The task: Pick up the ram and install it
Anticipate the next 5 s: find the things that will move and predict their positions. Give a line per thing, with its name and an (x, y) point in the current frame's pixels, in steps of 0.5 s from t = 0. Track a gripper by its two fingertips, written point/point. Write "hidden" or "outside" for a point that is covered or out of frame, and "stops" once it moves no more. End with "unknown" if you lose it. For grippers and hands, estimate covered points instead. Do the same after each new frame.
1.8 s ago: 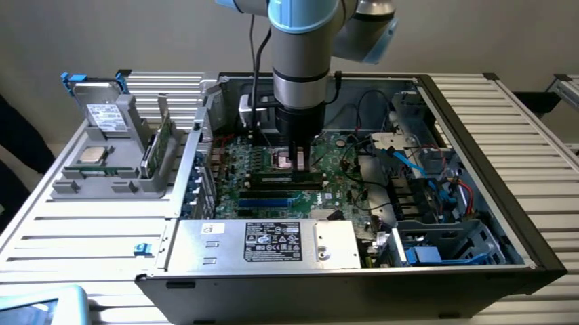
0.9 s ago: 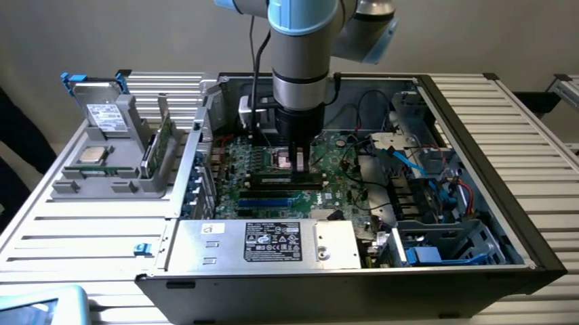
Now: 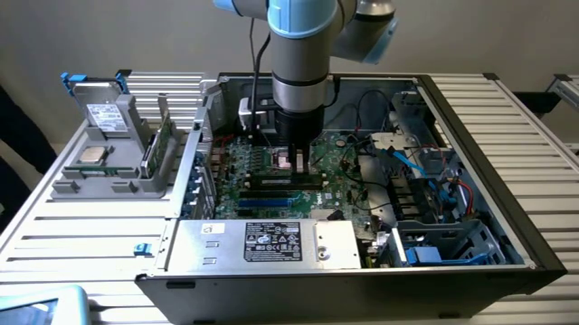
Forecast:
gripper: (297, 179)/(298, 181) (298, 175)/(298, 180) (301, 168)/(301, 173) (306, 162)/(306, 168) (306, 162)/(306, 167) (306, 161)/(306, 166) (306, 163)/(306, 163) (307, 165)/(308, 165) (308, 168)/(308, 168) (307, 171)/(308, 172) (308, 174)/(308, 174)

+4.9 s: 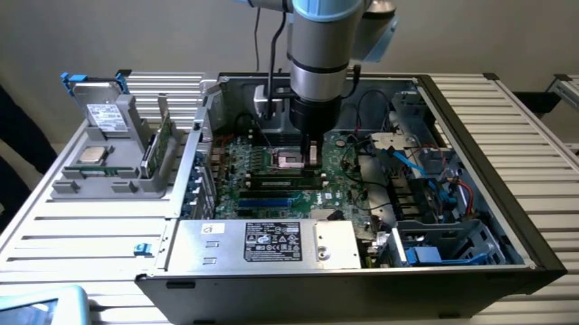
gripper: (307, 174)/(307, 174) (308, 175)/(308, 175) (308, 175)/(308, 175) (308, 175)/(308, 176) (307, 176)/(307, 177) (307, 177)/(307, 178) (307, 175)/(307, 176) (300, 174)/(300, 175) (290, 175)/(290, 175) (283, 175)/(283, 175) (284, 175)/(283, 175)

